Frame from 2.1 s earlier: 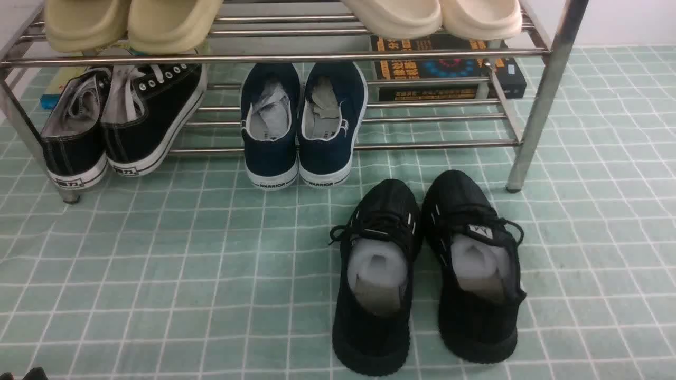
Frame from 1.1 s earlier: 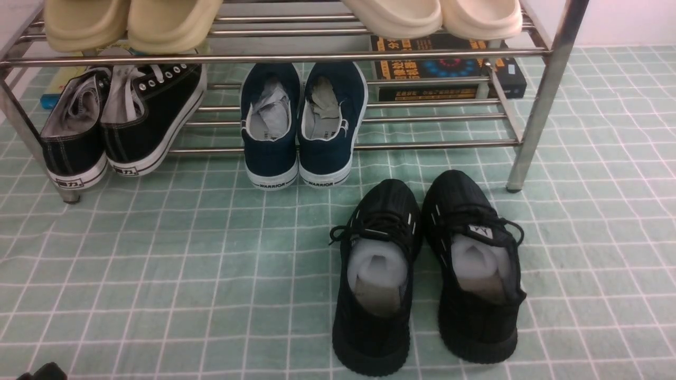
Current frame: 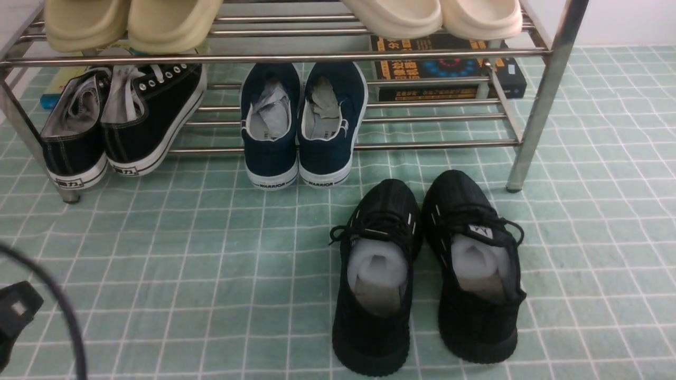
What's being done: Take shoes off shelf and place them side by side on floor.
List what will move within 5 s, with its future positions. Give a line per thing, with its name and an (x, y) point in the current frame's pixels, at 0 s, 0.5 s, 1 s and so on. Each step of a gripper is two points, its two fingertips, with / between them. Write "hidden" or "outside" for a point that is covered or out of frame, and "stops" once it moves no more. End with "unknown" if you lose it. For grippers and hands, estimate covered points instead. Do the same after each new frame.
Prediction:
black canvas sneaker with white laces: (154, 112) (154, 112) (154, 112) (154, 112) (154, 112) (154, 114) (150, 124) (139, 154) (124, 223) (147, 309) (182, 294)
robot's left gripper: (23, 297)/(23, 297) outside (39, 139)/(43, 138) (111, 117)/(148, 114) (130, 107)/(165, 113) (144, 123)/(161, 126) (155, 129)/(156, 129) (143, 130)/(145, 130) (139, 186)/(140, 186) (144, 273)/(145, 273) (185, 251)/(186, 251)

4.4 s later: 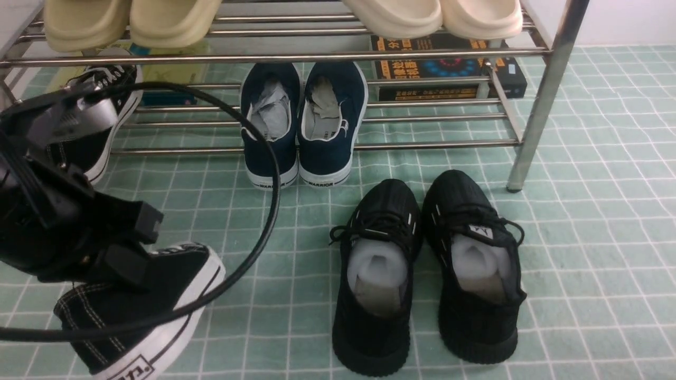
black canvas sneaker with white laces: (140, 312) (175, 297) (210, 282) (235, 277) (243, 288) stops
black canvas sneaker with white laces: (89, 123) (89, 123) (89, 123) (89, 123) (89, 123) (89, 123) (89, 123) (86, 124) (87, 124) (87, 130) (84, 145)
robot's left gripper: (145, 274)/(146, 274) (178, 260)/(179, 260) (235, 267)/(237, 267) (257, 292)/(262, 293) (239, 206)/(266, 213) outside outside/(20, 132) (18, 144)/(50, 132) (23, 137)/(51, 124) (33, 156)/(64, 139) (45, 170)/(46, 170)

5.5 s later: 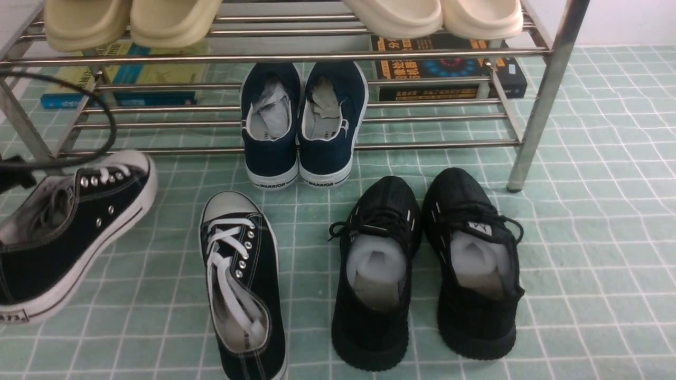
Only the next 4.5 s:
black canvas sneaker with white laces: (68, 236) (105, 270) (117, 277) (129, 283) (136, 287) stops
robot's left gripper: outside (45, 298)/(46, 297) (65, 275)/(69, 273) (65, 290)/(87, 278) outside (11, 310)/(11, 310) (50, 356)/(50, 356) outside outside outside

